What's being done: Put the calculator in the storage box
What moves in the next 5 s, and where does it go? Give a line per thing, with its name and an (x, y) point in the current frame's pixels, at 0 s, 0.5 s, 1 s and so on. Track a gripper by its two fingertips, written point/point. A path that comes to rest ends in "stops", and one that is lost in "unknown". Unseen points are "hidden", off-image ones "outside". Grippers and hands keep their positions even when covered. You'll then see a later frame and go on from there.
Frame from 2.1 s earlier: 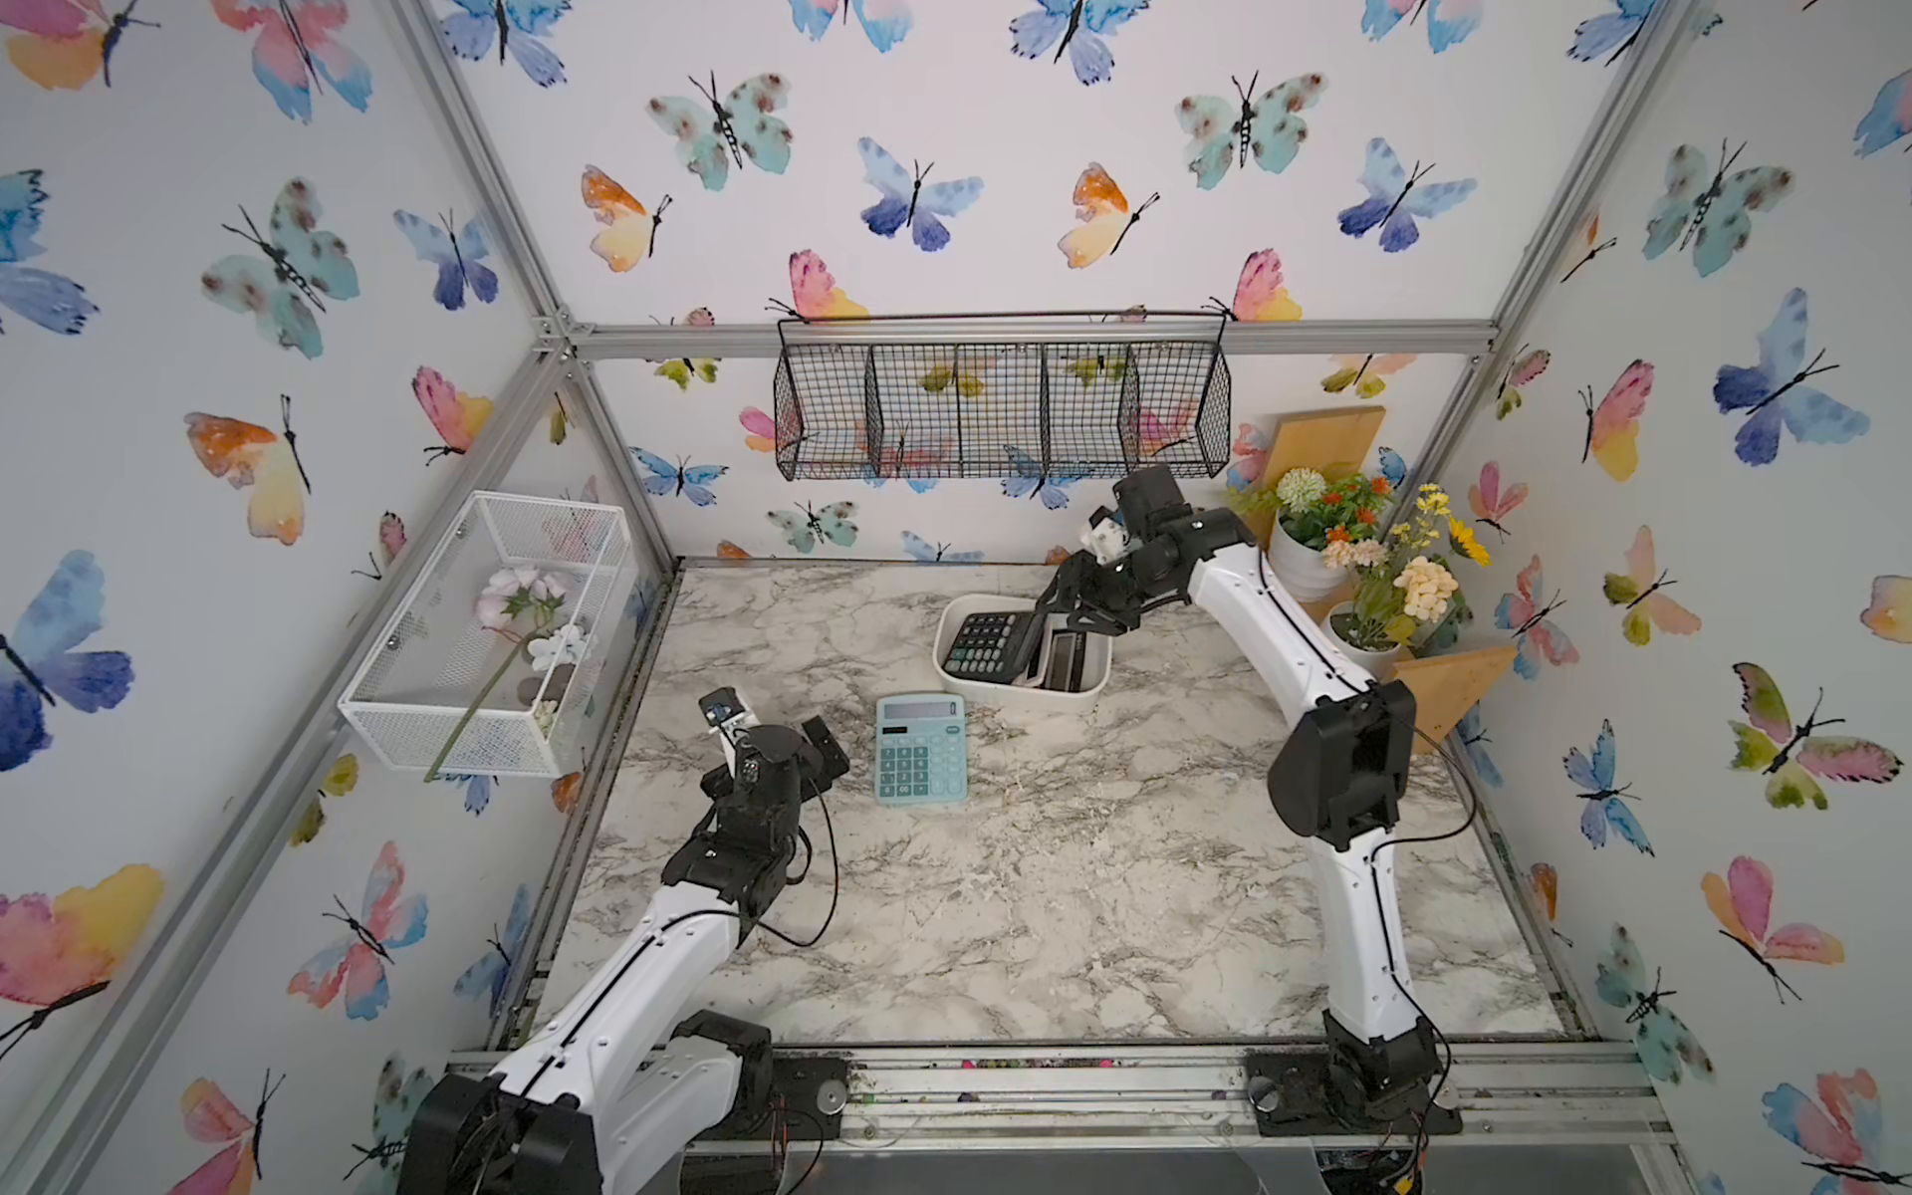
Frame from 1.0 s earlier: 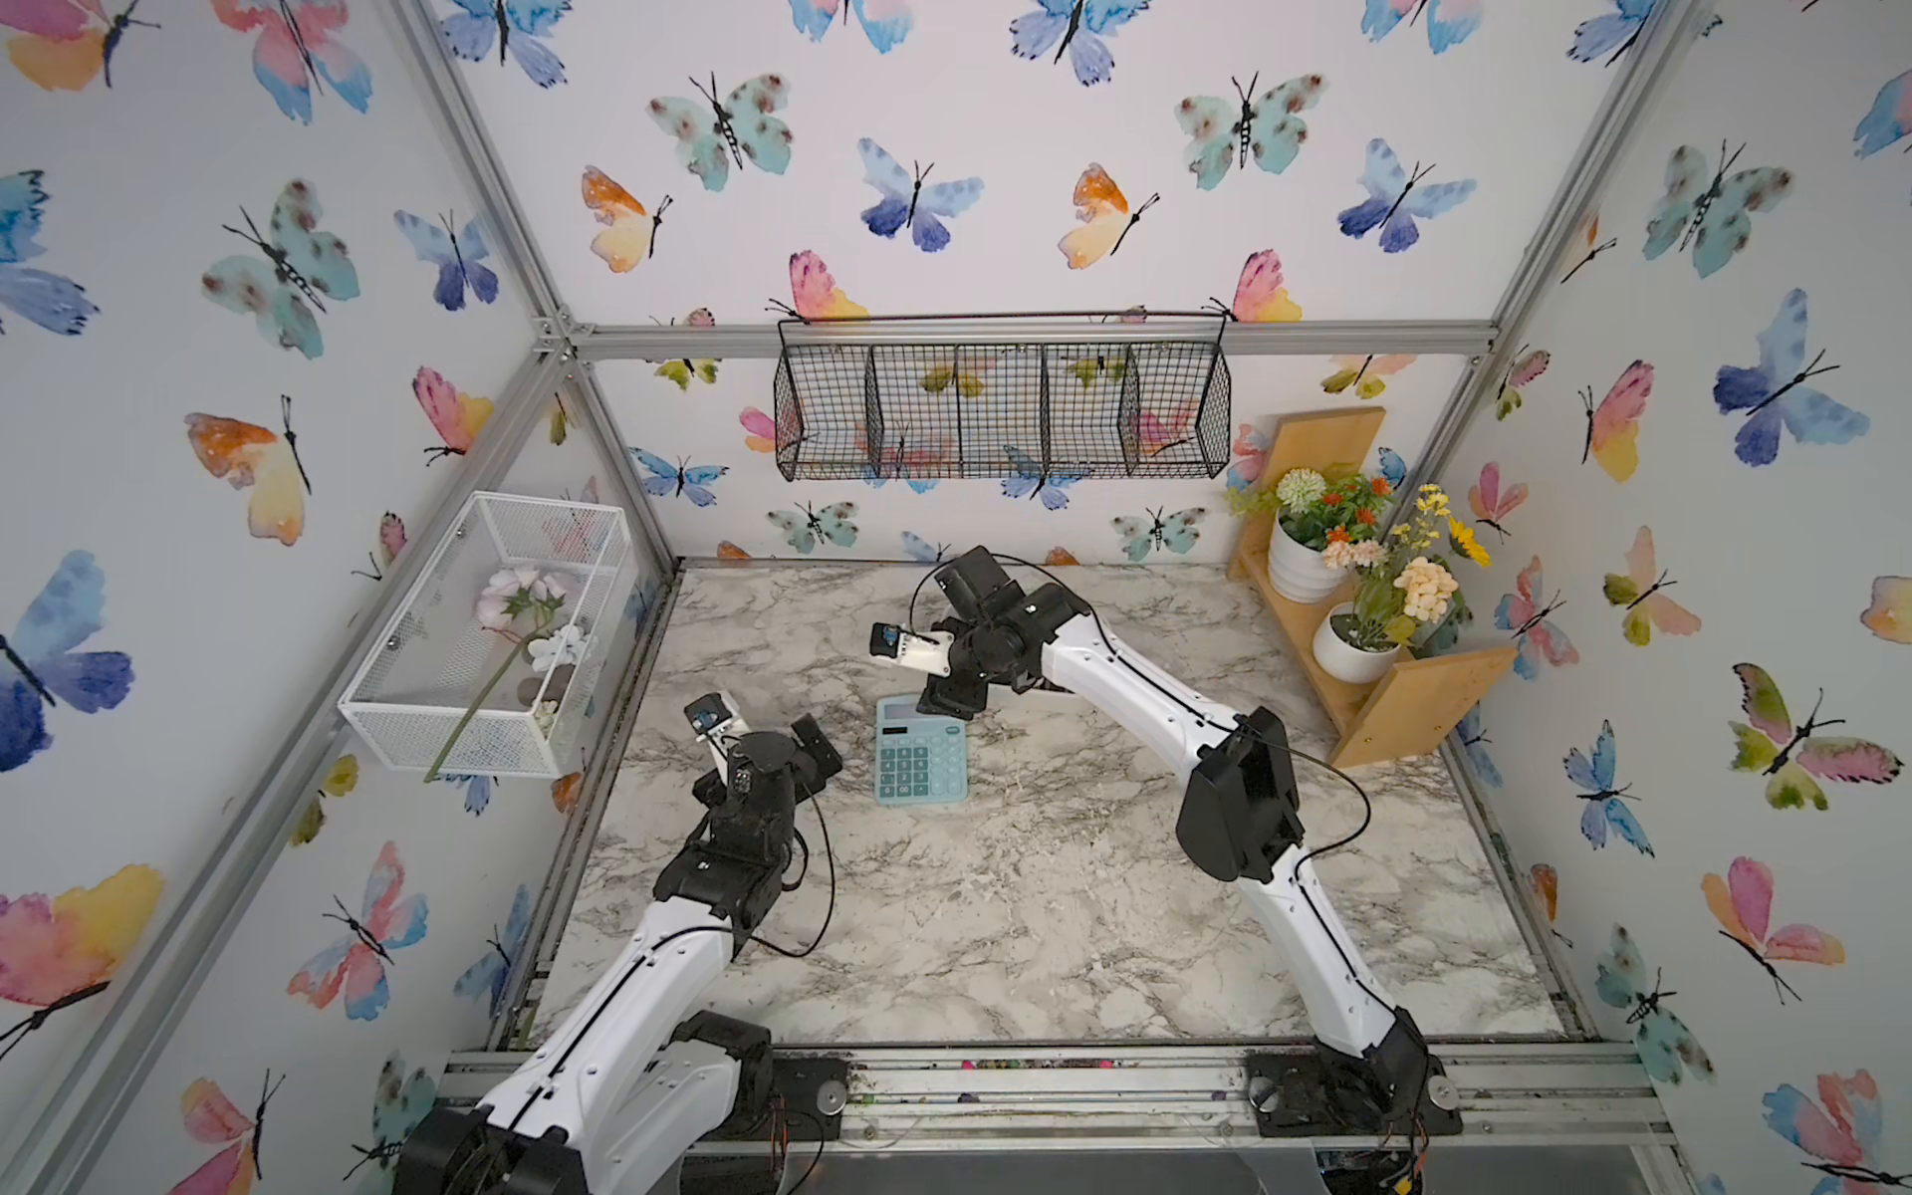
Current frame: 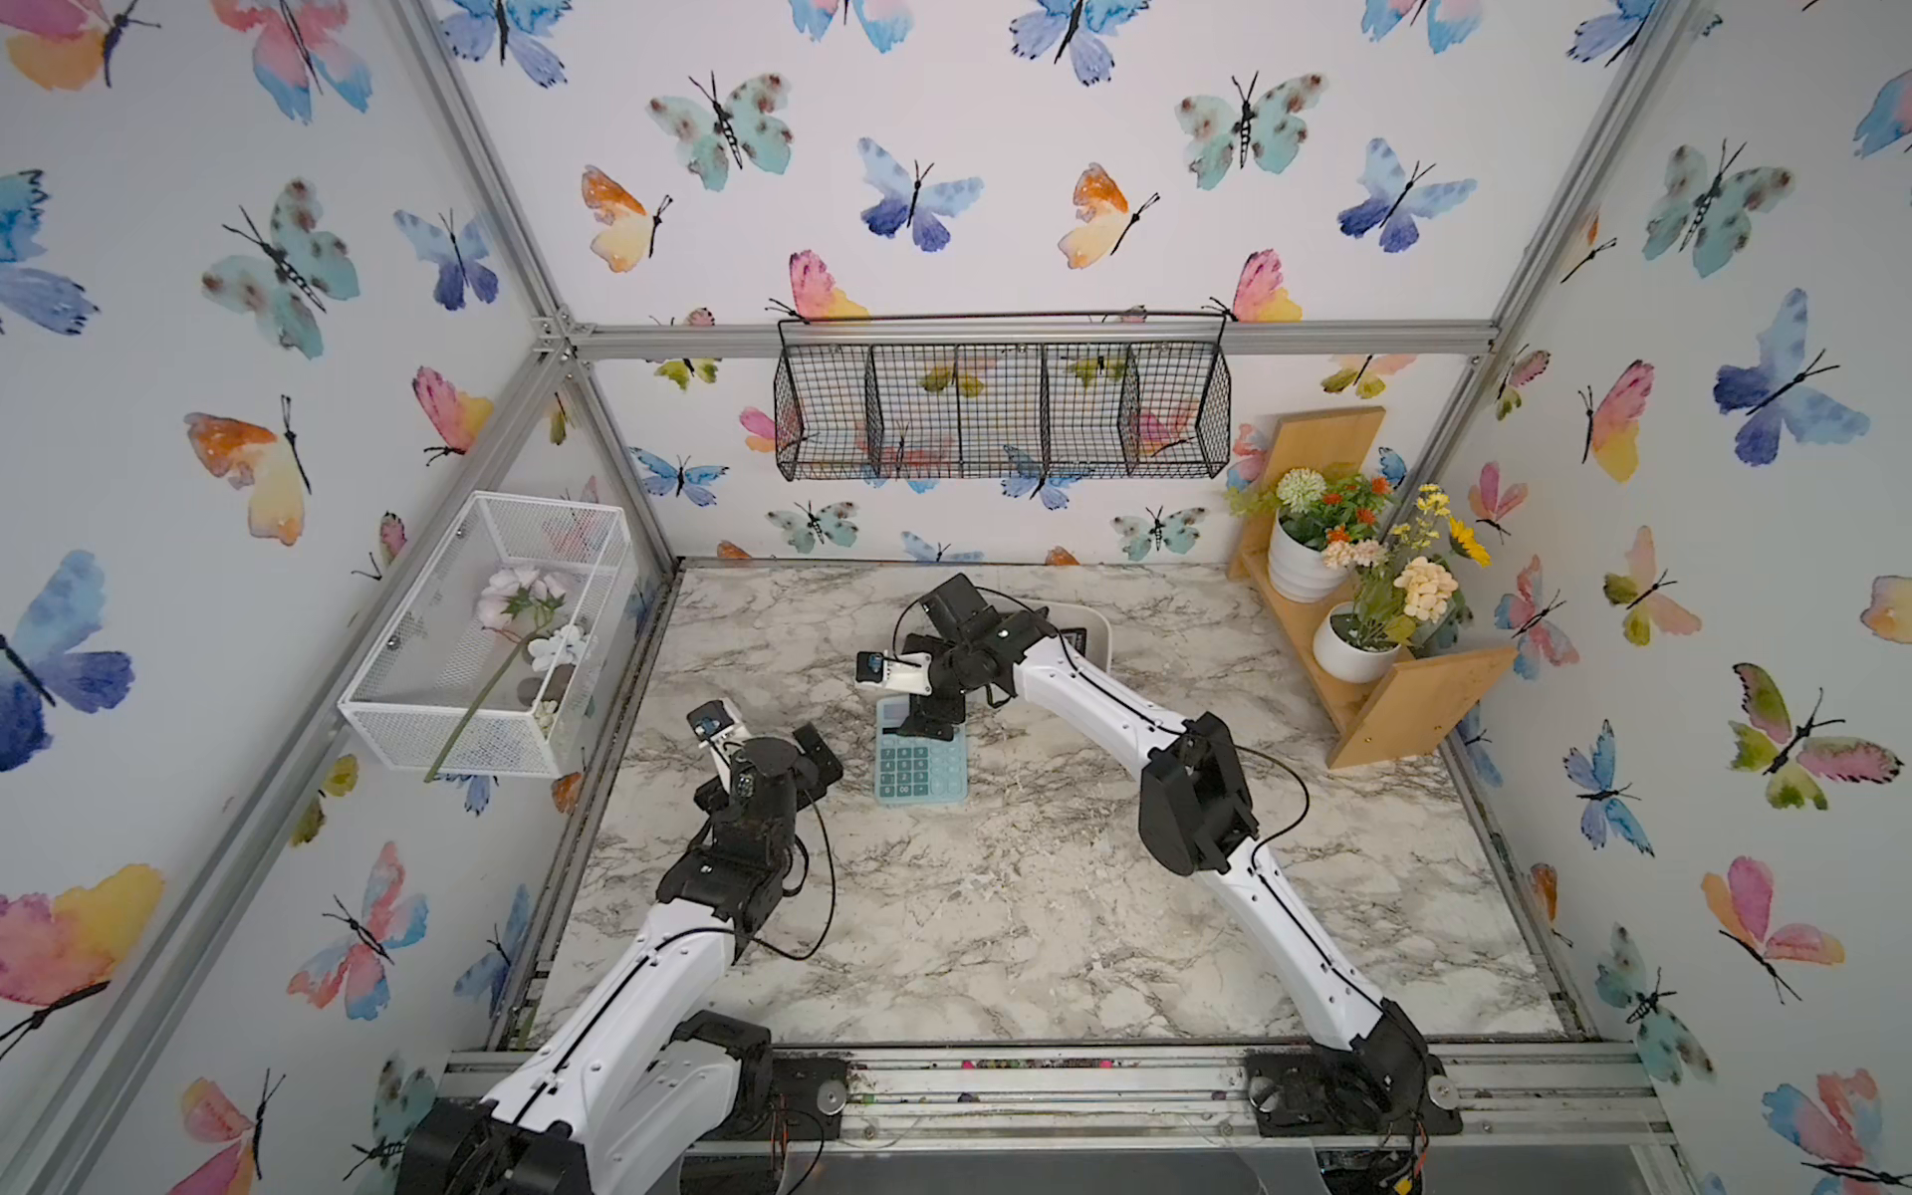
light blue calculator: (920, 747) (920, 747) (920, 749) (923, 759) (942, 788) (954, 819) (951, 834) (943, 841) (951, 823) (1004, 711) (1057, 626)
robot's right gripper: (897, 728)/(898, 667) (902, 715)/(907, 657) (901, 733)/(903, 677) (901, 745)/(901, 701) (943, 760)/(951, 735) (969, 792)/(981, 777) (978, 816)/(992, 807) (973, 813)/(981, 810) (991, 810)/(995, 810) (1041, 677)/(1045, 678) (1099, 631)/(1104, 633)

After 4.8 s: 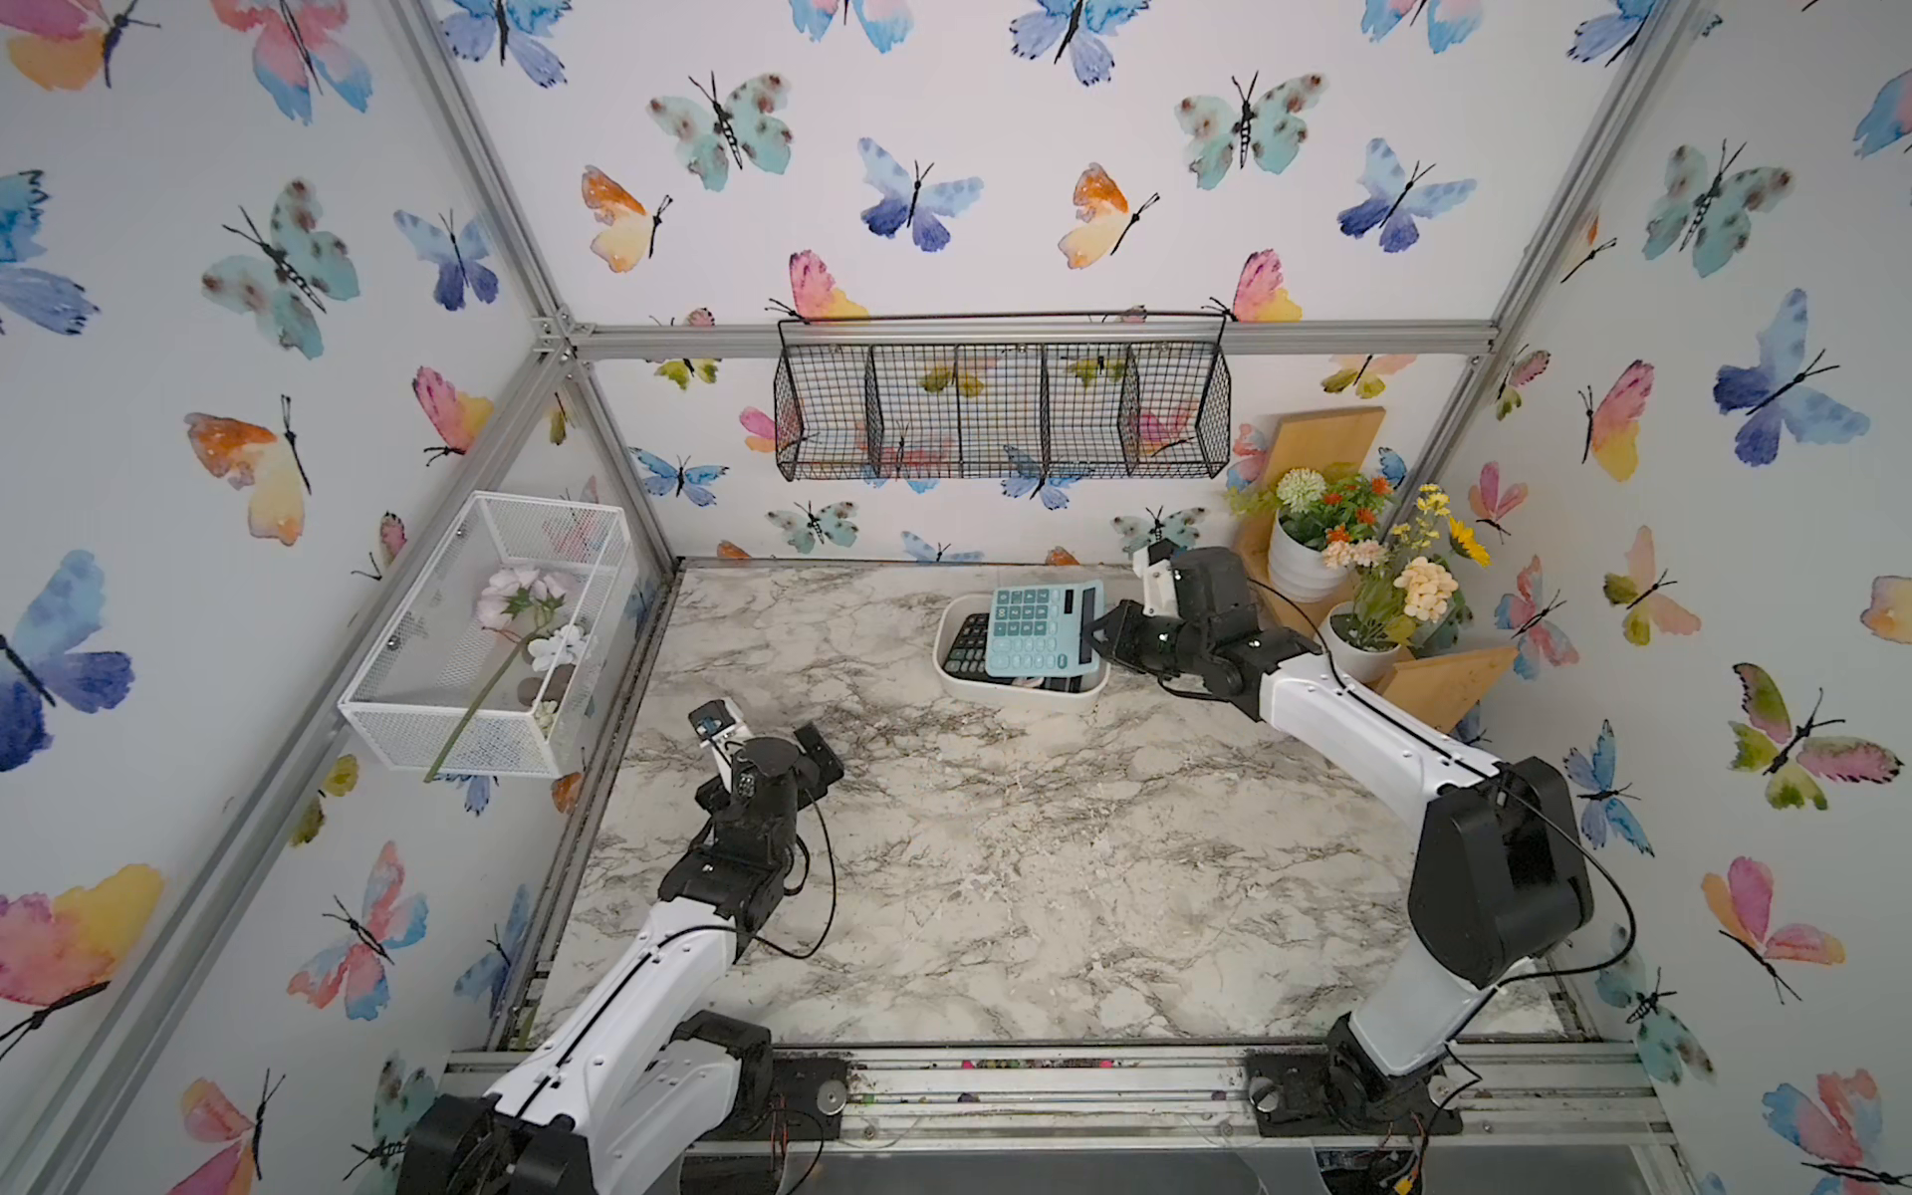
light blue calculator: (1043, 630) (1056, 600) (992, 580) (995, 600) (997, 620) stops
robot's left gripper: (741, 767)/(811, 727) (741, 768)/(811, 727) (740, 768)/(810, 727) (739, 767)/(809, 727) (755, 758)/(824, 722) (835, 730)/(900, 718) (859, 725)/(922, 720) (854, 723)/(917, 717) (777, 713)/(850, 690) (711, 757)/(788, 725) (685, 759)/(763, 729)
robot's right gripper: (1084, 631)/(1088, 633) (1094, 600)/(1098, 603) (1027, 577)/(1033, 580) (1035, 593)/(1041, 595) (1027, 612)/(1033, 614) (1022, 616)/(1028, 618) (1012, 622)/(1030, 629) (1022, 583)/(1058, 598) (1137, 635)/(1217, 628) (1218, 709)/(1301, 703) (1215, 731)/(1291, 723)

